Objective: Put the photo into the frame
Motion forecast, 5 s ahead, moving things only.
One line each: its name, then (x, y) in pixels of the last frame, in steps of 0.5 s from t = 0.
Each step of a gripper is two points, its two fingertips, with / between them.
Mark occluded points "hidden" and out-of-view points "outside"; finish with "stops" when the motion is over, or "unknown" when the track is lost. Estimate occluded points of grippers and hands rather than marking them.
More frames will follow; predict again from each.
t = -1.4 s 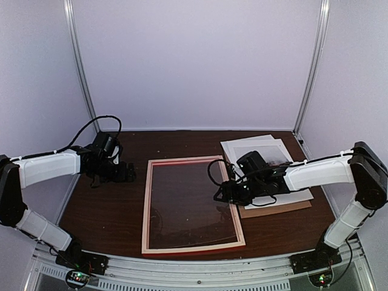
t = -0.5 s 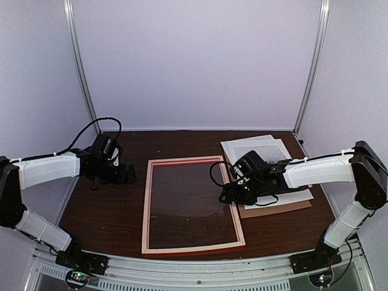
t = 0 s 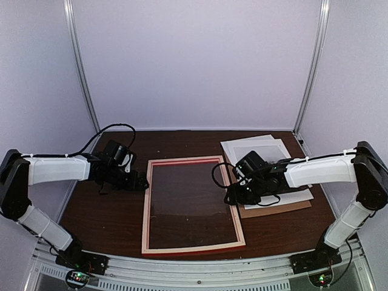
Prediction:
wooden picture frame: (189, 202) (184, 202) (179, 201) stops
robot's left gripper: (129, 186)/(148, 186) (136, 194)/(153, 195) (137, 189)/(148, 191) (129, 177)/(146, 181) (122, 166)/(142, 169) (124, 171)/(143, 174) (125, 171)/(144, 174) (125, 171)/(144, 174) stops
robot's right gripper: (225, 201)/(238, 201) (221, 206)/(235, 205) (212, 206)/(226, 206) (226, 184)/(241, 184) (292, 161)/(306, 168) (306, 177)/(316, 185) (304, 177)/(311, 184) (307, 177)/(310, 179) (309, 174)/(309, 174) (306, 176)/(308, 178) (301, 180)/(303, 182)

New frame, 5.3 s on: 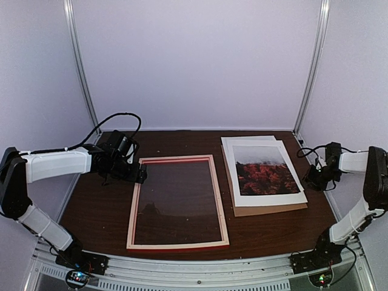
white mat border: (263, 172) (263, 172) (263, 172) (261, 172) (260, 171) (258, 170) (257, 170) (256, 170) (258, 168) (272, 158) (257, 147)
brown backing board: (260, 178) (260, 178) (260, 178) (258, 178) (256, 178) (255, 177) stops
robot's right gripper: (301, 181)/(307, 185) (301, 188)/(307, 193) (300, 193)/(306, 198) (301, 195)/(303, 197) (301, 193)/(301, 193) (297, 188)/(298, 189) (294, 185)/(296, 187) (292, 186)/(293, 188) (292, 188)/(293, 189) (305, 168)/(305, 169) (301, 139)/(301, 139)

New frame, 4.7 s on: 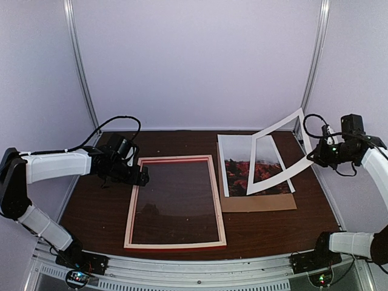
white mat border: (279, 153) (237, 141) (196, 130) (189, 181) (187, 184) (180, 192) (176, 196) (175, 196) (176, 195) (175, 192) (175, 191)
robot's left gripper: (128, 177)/(148, 180) (134, 173)/(154, 174) (114, 162)/(136, 160) (101, 163)/(124, 161) (106, 168)/(128, 167) (107, 170)/(129, 169) (108, 170)/(130, 169) (109, 171)/(131, 171) (110, 172)/(131, 171) (113, 174)/(134, 173) (134, 187)/(153, 188)
robot's right gripper: (307, 157)/(307, 157) (286, 128)/(287, 128) (236, 123)/(237, 123) (228, 186)/(228, 187) (223, 195)/(223, 195) (214, 212)/(214, 212) (213, 220)/(213, 220) (209, 224)/(213, 228) (205, 214)/(213, 219) (202, 210)/(211, 214) (202, 217)/(209, 220)

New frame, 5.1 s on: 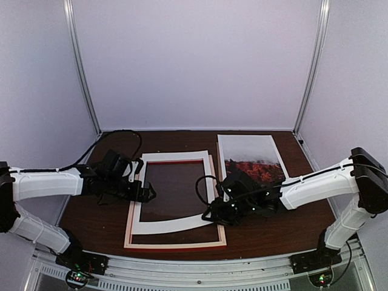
white mat border: (175, 191) (175, 191) (175, 191) (175, 193) (175, 196) (175, 197) stops
robot's left gripper: (137, 193)/(156, 195) (164, 212)/(178, 220) (184, 215)/(192, 227) (188, 222)/(194, 234) (188, 225)/(193, 238) (185, 227)/(191, 239) (183, 228)/(189, 241) (182, 230)/(188, 243) (180, 233)/(186, 245) (178, 225)/(184, 240) (166, 170)/(183, 181)
robot's right gripper: (202, 218)/(209, 221) (203, 220)/(211, 222) (203, 219)/(210, 222) (203, 219)/(210, 222) (206, 220)/(215, 223) (208, 220)/(218, 223) (213, 218)/(223, 220) (226, 204)/(236, 206) (234, 197)/(244, 199) (241, 193)/(252, 194) (240, 170)/(258, 171)

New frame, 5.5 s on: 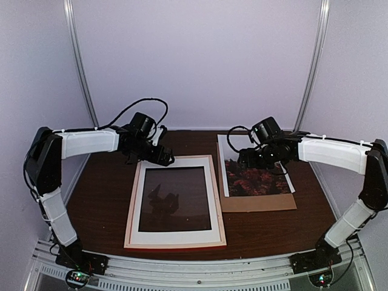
red forest photo: (252, 165) (252, 165) (252, 165) (252, 165) (252, 165) (252, 165) (252, 165) (254, 164) (284, 141) (274, 152) (255, 165)
robot's left gripper: (155, 157)/(174, 161) (160, 165)/(177, 167) (160, 167)/(177, 169) (158, 156)/(175, 157) (164, 158)/(181, 160) (166, 158)/(182, 160) (166, 158)/(182, 160) (166, 158)/(182, 160) (164, 159)/(181, 160) stops
robot's right gripper: (238, 163)/(257, 163) (238, 166)/(256, 166) (241, 165)/(259, 166) (274, 161)/(290, 167) (288, 178)/(299, 185) (287, 181)/(293, 186) (288, 186)/(292, 189) (293, 181)/(293, 181) (311, 139)/(312, 139) (281, 130)/(281, 130) (233, 163)/(234, 163)

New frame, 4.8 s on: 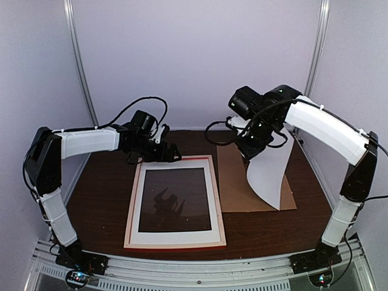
red forest photo: (269, 159) (238, 172) (230, 176) (227, 178) (225, 179) (221, 182) (197, 191) (174, 201) stops
robot's left gripper: (163, 159)/(181, 159) (168, 160)/(184, 154) (181, 170)/(193, 158) (188, 172)/(198, 162) (194, 172)/(198, 167) (196, 173)/(196, 173) (172, 175)/(172, 175) (145, 191)/(145, 191) (147, 190)/(147, 190) stops
robot's right gripper: (247, 153)/(248, 153) (223, 170)/(223, 170) (208, 181)/(208, 181) (200, 187)/(200, 187) (196, 191)/(196, 191) (191, 193)/(200, 187) (219, 162)/(231, 159) (225, 169)/(236, 166) (224, 172)/(235, 170) stops

